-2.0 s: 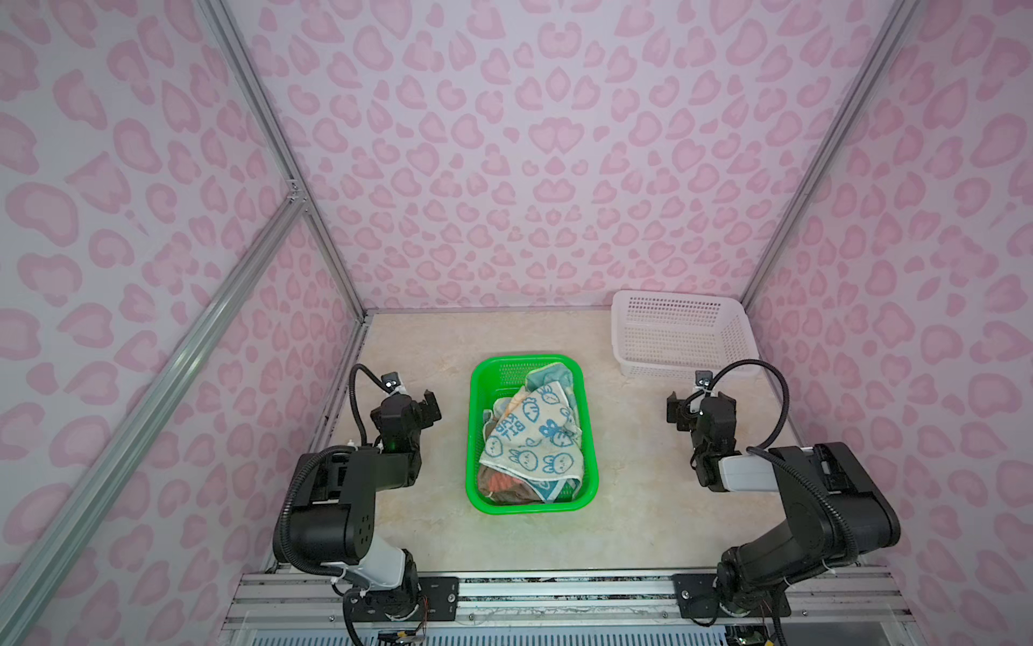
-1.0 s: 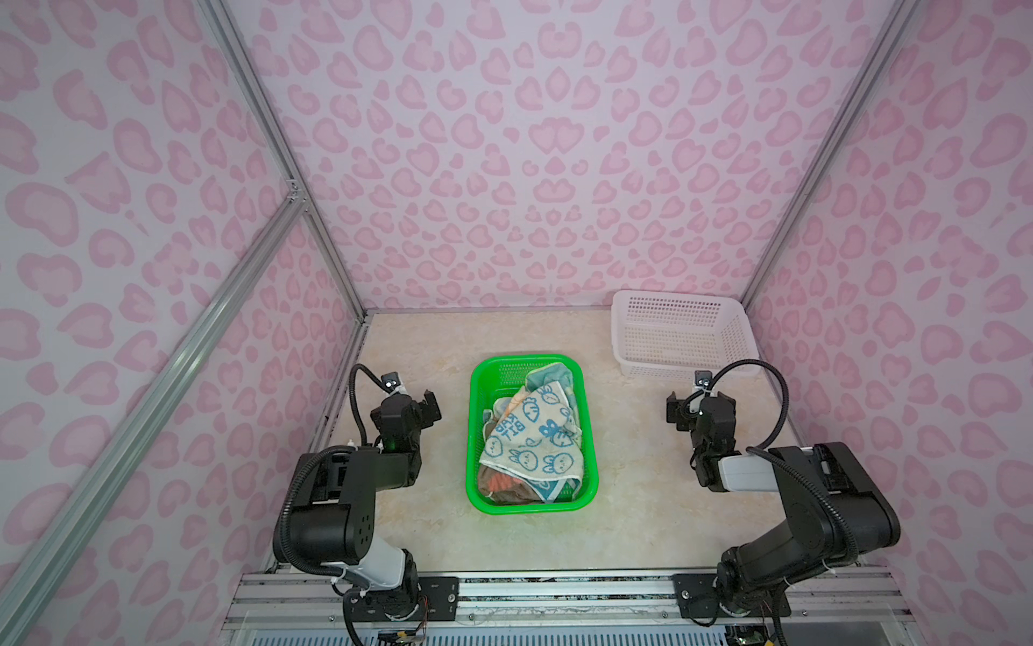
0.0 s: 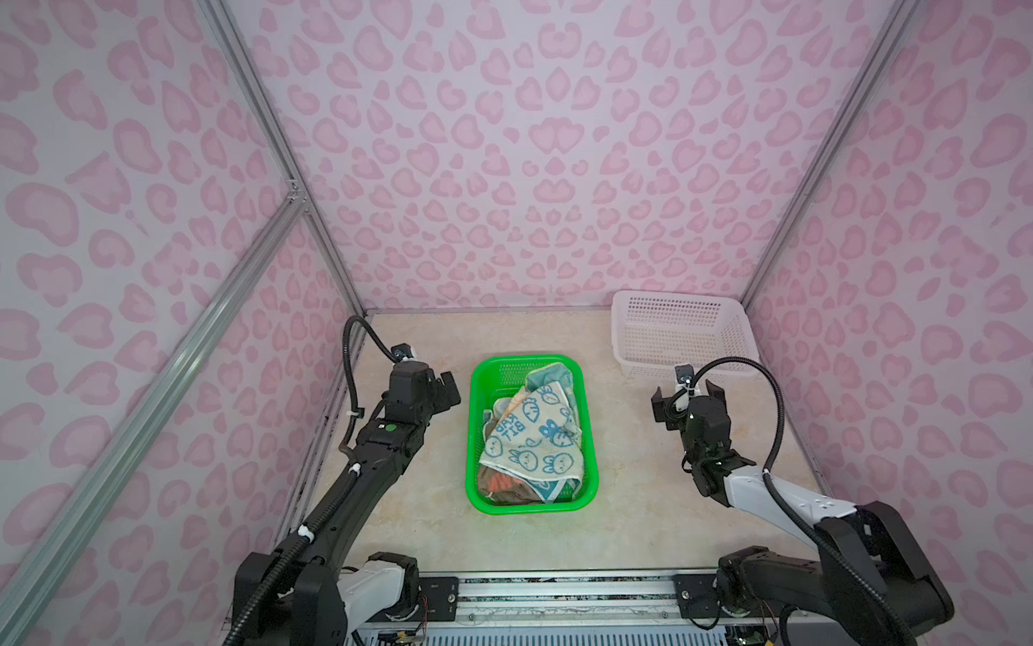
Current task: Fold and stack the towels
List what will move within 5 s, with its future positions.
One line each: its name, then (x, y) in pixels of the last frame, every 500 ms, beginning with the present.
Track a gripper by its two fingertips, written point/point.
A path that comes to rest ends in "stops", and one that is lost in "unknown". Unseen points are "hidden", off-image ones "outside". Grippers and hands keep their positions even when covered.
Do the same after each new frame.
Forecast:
green plastic basket: (531, 433) (531, 433) (529, 417) (475, 367) (452, 346) stops
blue and cream bunny towel: (536, 441) (536, 441) (534, 423) (481, 367) (458, 341) (457, 339) (467, 338) (468, 338) (468, 338) (497, 339) (547, 382)
orange patterned towel: (520, 430) (520, 430) (518, 413) (465, 366) (446, 346) (446, 346) (454, 346) (454, 346) (454, 346) (455, 346) hidden
pale blue towel: (546, 391) (546, 391) (534, 375) (465, 332) (429, 318) (429, 317) (441, 318) stops
rust-red towel: (508, 481) (508, 481) (513, 467) (471, 406) (457, 376) (457, 376) (467, 370) stops
robot's left gripper: (408, 390)/(449, 378) (446, 419)/(479, 411) (466, 394)/(467, 394) (411, 354)/(414, 353) (386, 351)/(389, 348) (395, 363)/(418, 342) (409, 353)/(434, 334) (444, 350)/(460, 340) (457, 340)/(458, 340) (492, 292)/(493, 291) (581, 330)/(582, 330)
robot's right gripper: (660, 389)/(704, 383) (638, 393)/(681, 381) (614, 407)/(653, 391) (596, 412)/(632, 394) (572, 420)/(604, 398) (567, 424)/(599, 400) (560, 430)/(592, 405) (559, 433)/(590, 407) (559, 435)/(590, 410) (568, 424)/(602, 402) (603, 407)/(644, 394)

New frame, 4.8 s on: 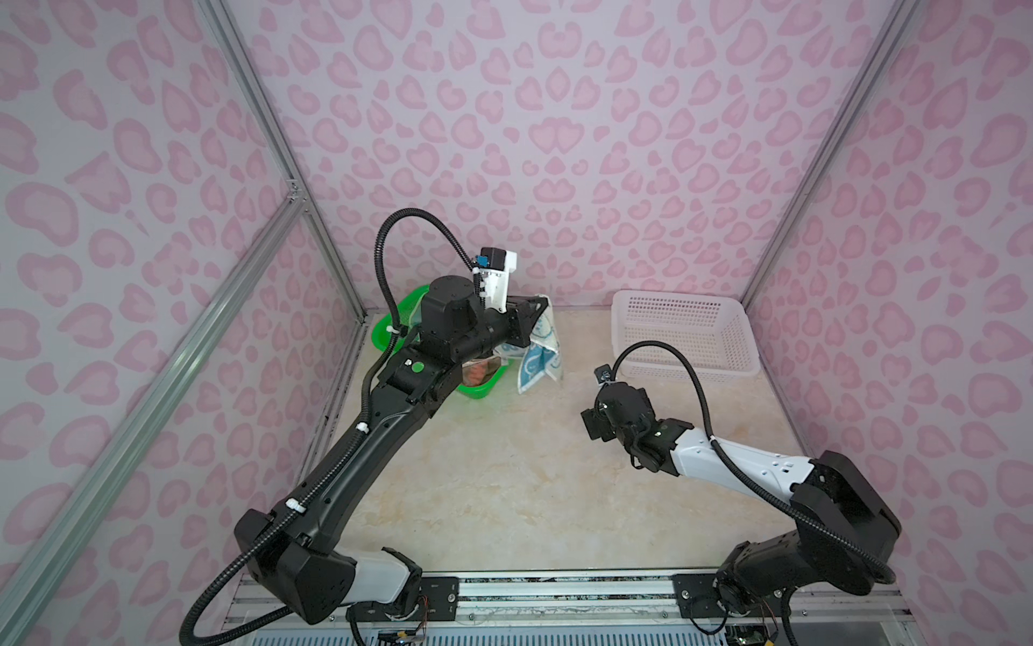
blue and cream bunny towel: (531, 344) (571, 439) (568, 445) (567, 448) (568, 448) (565, 450) (547, 452) (565, 433) (550, 439) (539, 449) (533, 451)
robot's left gripper: (546, 302)/(547, 302) (570, 380)/(571, 381) (503, 408)/(544, 415) (554, 396)/(591, 417) (602, 406)/(628, 429) (613, 422)/(613, 423) (591, 409)/(592, 410) (569, 385)/(570, 385) (558, 392)/(559, 392) (547, 398)/(548, 399) (539, 392)/(540, 393)
robot's right gripper: (588, 411)/(627, 396) (626, 408)/(669, 398) (621, 413)/(662, 400) (644, 410)/(686, 410) (668, 418)/(711, 424) (662, 424)/(705, 429) (639, 425)/(675, 424) (601, 433)/(629, 424) (592, 422)/(617, 402) (571, 436)/(585, 422) (574, 425)/(577, 422)

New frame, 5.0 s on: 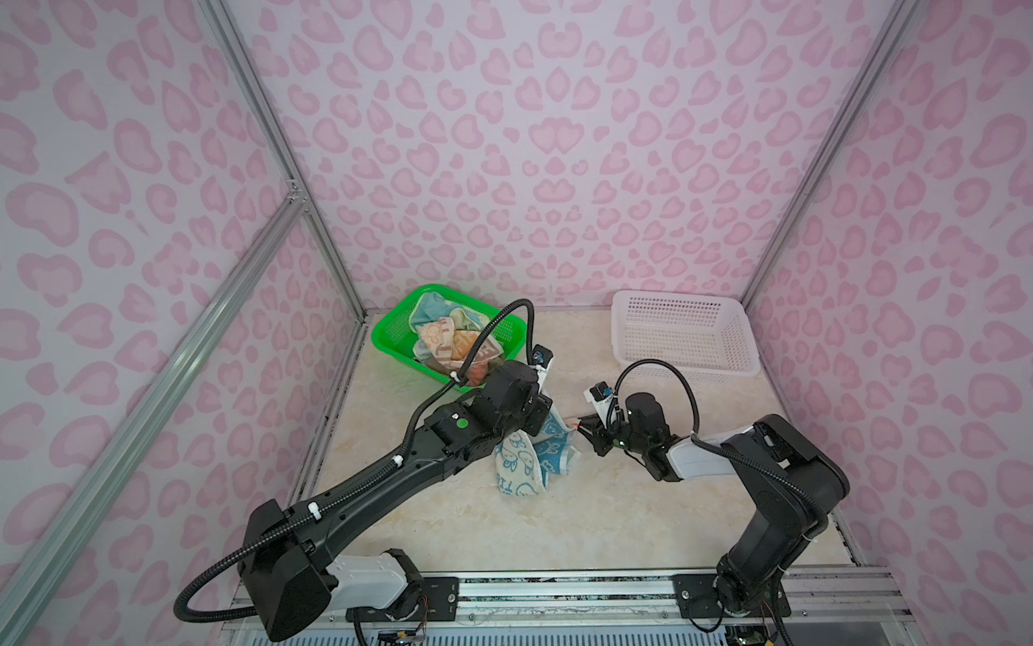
blue and cream bunny towel: (533, 451) (544, 433) (567, 403) (570, 397) (577, 410) (577, 421) (574, 433) (573, 447) (573, 457) stops
robot's left gripper: (539, 392)/(540, 393) (525, 370)/(526, 370) (536, 310)/(537, 310) (527, 323)/(528, 324) (526, 322)/(527, 323) (545, 324)/(546, 324) (542, 351)/(543, 351) (541, 397)/(542, 397) (533, 440)/(536, 441) (521, 459)/(541, 467) (501, 436)/(538, 445)
robot's right gripper: (574, 425)/(577, 422) (585, 388)/(586, 387) (647, 349)/(648, 349) (681, 346)/(681, 345) (681, 338)/(682, 338) (661, 355)/(661, 354) (643, 393)/(644, 393) (641, 440)/(642, 440) (633, 478)/(634, 478) (623, 503)/(634, 497) (607, 484)/(631, 473)

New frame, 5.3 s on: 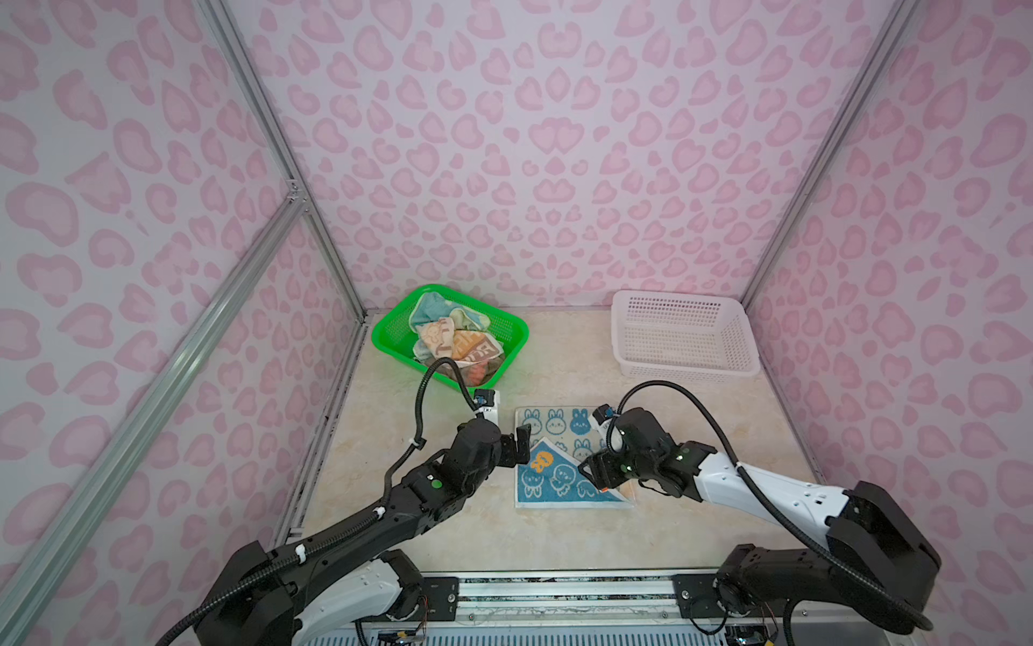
robot's left gripper: (490, 423)/(530, 427) (472, 422)/(513, 422) (470, 423)/(511, 424) (472, 414)/(513, 414) (502, 398)/(535, 399) (507, 404)/(534, 404) (508, 404)/(535, 404) (521, 402)/(541, 402) (528, 405)/(541, 405) (523, 405)/(538, 405) (534, 407)/(535, 407)
robot's right gripper: (580, 470)/(603, 458) (555, 468)/(574, 456) (538, 501)/(550, 484) (546, 487)/(559, 471) (598, 416)/(619, 412) (610, 409)/(629, 410) (614, 409)/(615, 409) (622, 416)/(623, 416) stops

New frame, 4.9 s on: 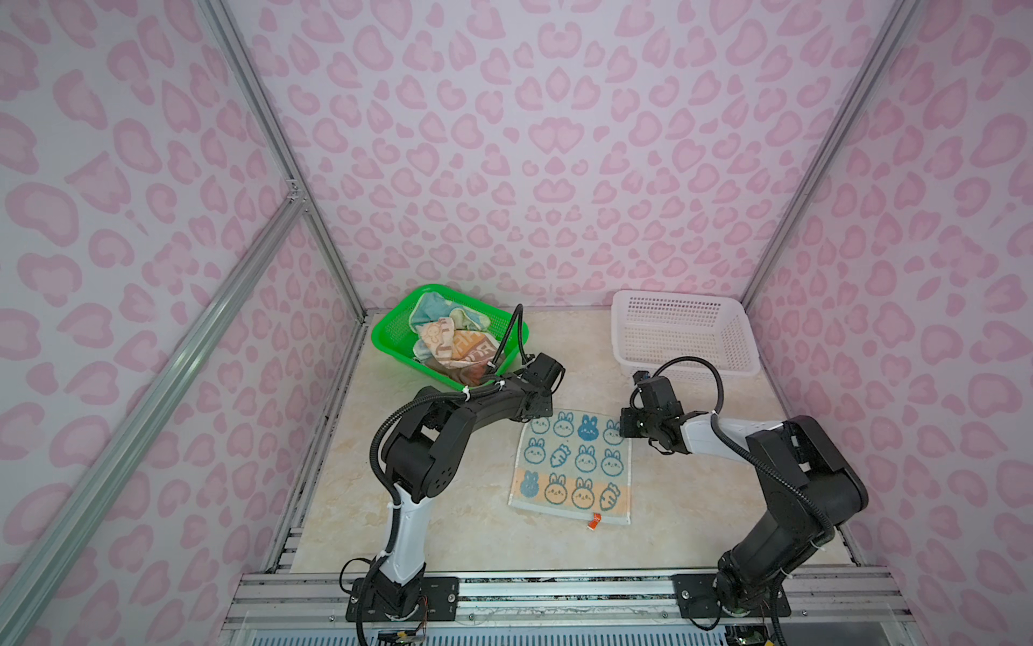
blue and cream bunny towel: (573, 465) (570, 459) (570, 433) (570, 443) (570, 455) (565, 460) (565, 460) (564, 459) (560, 448) (562, 387) (602, 369)
robot's left gripper: (534, 408)/(534, 408) (534, 396)/(535, 396) (536, 369)/(537, 369) (522, 390)/(523, 390) (515, 429)/(516, 429) (493, 426)/(526, 427) (519, 428)/(549, 429) (520, 451)/(549, 452) (518, 446)/(550, 446) (507, 427)/(546, 430) (490, 431)/(530, 433)
robot's right gripper: (623, 420)/(624, 420) (625, 412)/(625, 412) (625, 392)/(626, 392) (613, 427)/(614, 427) (614, 476)/(615, 475) (612, 470)/(632, 465) (610, 468)/(630, 470) (599, 460)/(611, 461) (588, 441)/(589, 441) (586, 365)/(587, 365) (616, 305)/(617, 305)

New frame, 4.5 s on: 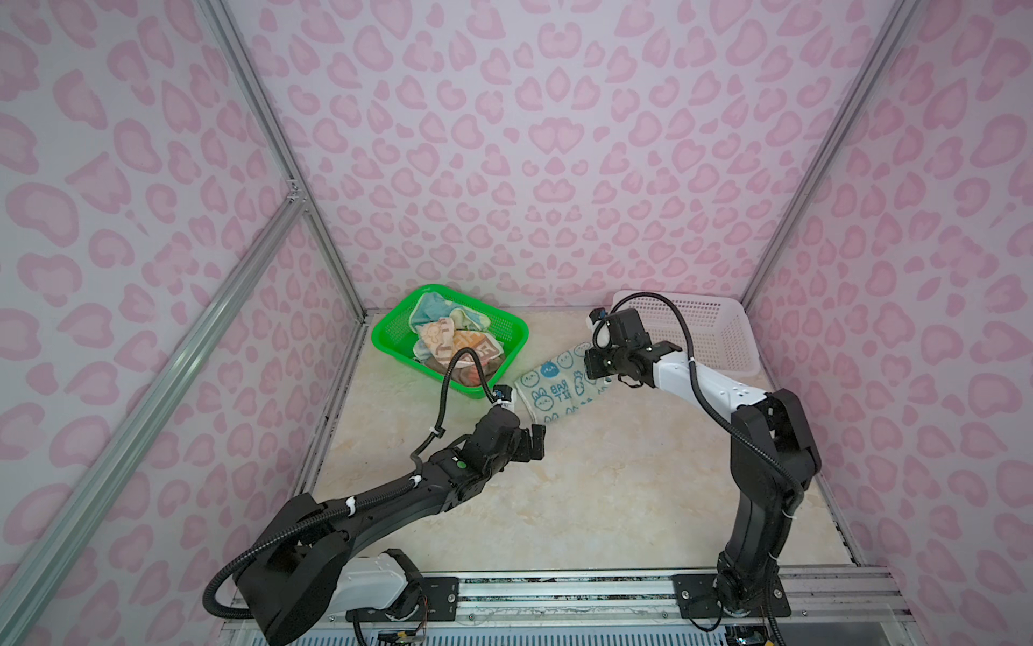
blue and cream bunny towel: (562, 383) (605, 368) (647, 354) (676, 348) stops
orange patterned towel: (455, 344) (455, 344) (455, 344) (455, 344) (455, 344) (455, 344) (457, 344) (460, 345) (469, 346) (482, 347) (495, 349)
robot's left gripper: (506, 426)/(545, 429) (490, 431)/(529, 432) (486, 433)/(526, 434) (483, 434)/(524, 435) (481, 429)/(521, 429) (442, 415)/(485, 406) (412, 378)/(452, 362) (428, 363)/(466, 350) (433, 353)/(459, 344) (448, 351)/(449, 351) (479, 322)/(481, 322)
robot's right gripper: (586, 361)/(587, 360) (620, 303)/(621, 303) (683, 312)/(684, 312) (695, 339)/(707, 343) (701, 321)/(735, 327) (658, 336)/(696, 333) (601, 388)/(638, 374) (581, 417)/(615, 400) (578, 422)/(612, 405) (580, 421)/(615, 406) (587, 414)/(624, 400)

